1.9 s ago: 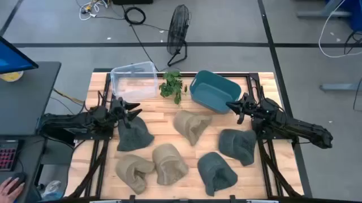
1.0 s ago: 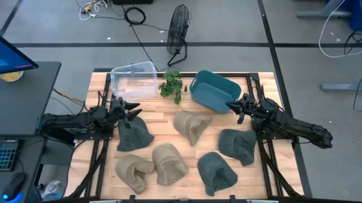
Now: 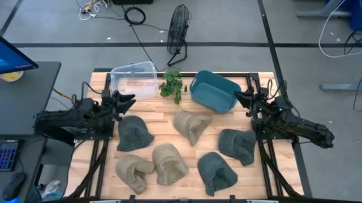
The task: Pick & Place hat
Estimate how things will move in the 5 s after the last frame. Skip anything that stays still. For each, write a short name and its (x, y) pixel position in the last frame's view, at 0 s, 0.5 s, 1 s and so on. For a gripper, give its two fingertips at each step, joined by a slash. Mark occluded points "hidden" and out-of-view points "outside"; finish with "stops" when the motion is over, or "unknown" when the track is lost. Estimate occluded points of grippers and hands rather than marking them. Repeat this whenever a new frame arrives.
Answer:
tan cap: (191, 126) (191, 126) (191, 126) (190, 125) (190, 125) (203, 103) (210, 92) (209, 94) stops
robot's left gripper: (136, 95)/(136, 100) (139, 89)/(141, 95) (139, 88)/(141, 94) (139, 88)/(141, 94) (139, 89)/(141, 95) (139, 89)/(141, 95) (139, 89)/(141, 95) (139, 89)/(141, 95) (139, 89)/(141, 95) (149, 104)/(149, 110) (155, 137)/(156, 143)
robot's right gripper: (234, 93)/(234, 91) (217, 100)/(216, 93) (198, 125)/(195, 117) (197, 126)/(194, 119) (195, 122)/(195, 121) (209, 90)/(209, 90) (215, 89)/(215, 89) (210, 91)/(210, 91) (212, 91)/(209, 87) (212, 102)/(210, 96) (203, 120)/(202, 112)

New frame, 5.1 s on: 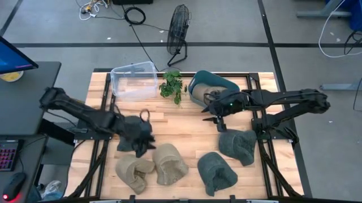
tan cap: (169, 164) (169, 164) (169, 164) (169, 164) (170, 165) (179, 165) (185, 155) (187, 136) (188, 129) stops
robot's left gripper: (155, 142)/(156, 149) (157, 144)/(160, 150) (157, 142)/(161, 146) (156, 145)/(160, 149) (157, 150)/(159, 152) (165, 152)/(165, 153) (174, 147)/(174, 147) (174, 126)/(174, 126) (173, 119)/(173, 119) stops
robot's right gripper: (203, 120)/(202, 112) (202, 120)/(201, 113) (202, 121)/(201, 113) (203, 121)/(202, 114) (203, 121)/(202, 114) (203, 121)/(202, 113) (203, 123)/(201, 115) (200, 125)/(197, 118) (202, 126)/(197, 119) (192, 120)/(188, 116) (192, 119)/(191, 119)

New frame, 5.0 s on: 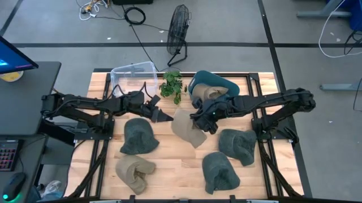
tan cap: (188, 127) (207, 107) (218, 93) (217, 95) stops
tan cap: (134, 172) (134, 172) (134, 172) (134, 172) (134, 172) (134, 172) (134, 172) (134, 172) (134, 173) (146, 169) (167, 155)
robot's left gripper: (173, 119)/(173, 120) (173, 113)/(174, 116) (173, 113)/(174, 115) (173, 113)/(174, 115) (173, 112)/(174, 114) (169, 118)/(169, 120) (151, 135)/(152, 141) (136, 160)/(141, 166) (126, 170)/(133, 176) (139, 169)/(139, 169) (161, 147)/(162, 147)
robot's right gripper: (192, 119)/(191, 119) (210, 99)/(210, 99) (218, 83)/(218, 83) (215, 91)/(215, 91) (217, 93)/(216, 89) (211, 100)/(210, 94) (202, 114)/(201, 108) (194, 122)/(193, 117) (188, 128)/(186, 119) (188, 131)/(185, 122) (188, 139)/(184, 130)

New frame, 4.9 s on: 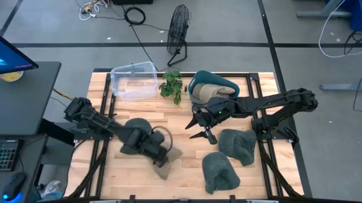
tan cap: (164, 158) (179, 139) (183, 133) (191, 122) (207, 101) (213, 96) (215, 95) stops
robot's left gripper: (157, 152)/(158, 153) (175, 131)/(175, 131) (180, 127)/(180, 128) (179, 119)/(182, 125) (178, 115)/(182, 122) (178, 112)/(182, 118) (178, 111)/(182, 118) (176, 108)/(180, 115) (150, 107)/(155, 114) (138, 129)/(142, 136) (131, 132)/(134, 137)
robot's right gripper: (190, 138)/(186, 129) (182, 134)/(179, 125) (182, 127)/(181, 121) (186, 121)/(186, 120) (209, 95)/(209, 94) (211, 84)/(211, 83) (207, 86)/(206, 85) (210, 85)/(209, 79) (213, 97)/(212, 91) (205, 114)/(203, 105) (200, 122)/(197, 114)

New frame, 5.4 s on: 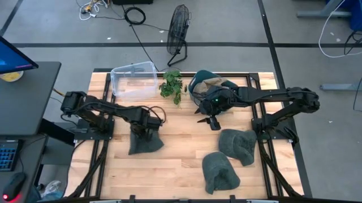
dark gray cap: (144, 138) (152, 106) (144, 76) (137, 70) (136, 80) stops
robot's left gripper: (138, 134)/(138, 134) (145, 101)/(145, 102) (133, 70)/(134, 70) (128, 73)/(129, 73) (134, 86)/(136, 85) (134, 79)/(139, 80) (154, 87)/(157, 92) (156, 117)/(157, 122) (162, 135)/(163, 140) stops
robot's right gripper: (198, 122)/(195, 114) (196, 122)/(194, 113) (196, 122)/(194, 113) (196, 122)/(194, 113) (196, 122)/(194, 113) (197, 122)/(194, 114) (213, 152)/(208, 144) (223, 171)/(218, 163) (224, 181)/(218, 173) (218, 176)/(213, 167) (217, 173)/(214, 169)

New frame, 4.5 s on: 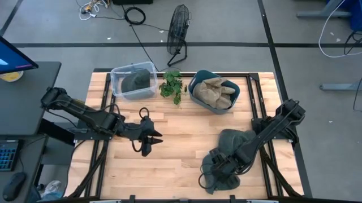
dark gray cap: (219, 173) (218, 172) (201, 153) (188, 140) (184, 137) (182, 135) (177, 129) (169, 106) (155, 96) (141, 86) (130, 78)
robot's left gripper: (162, 136)/(163, 141) (162, 136)/(162, 141) (162, 138)/(163, 142) (168, 126)/(170, 129) (169, 119)/(171, 122) (170, 124)/(172, 127) (172, 128)/(172, 128) (154, 98)/(154, 98) (129, 80)/(129, 80) (128, 74)/(128, 74) (131, 85)/(132, 85)
robot's right gripper: (218, 176)/(213, 167) (217, 173)/(214, 169) (205, 160)/(204, 159) (185, 137)/(185, 137) (183, 135)/(183, 135) (182, 136)/(182, 136) (182, 132)/(181, 131) (187, 121)/(187, 117) (186, 121)/(187, 116) (185, 122)/(186, 116) (185, 118)/(186, 113)

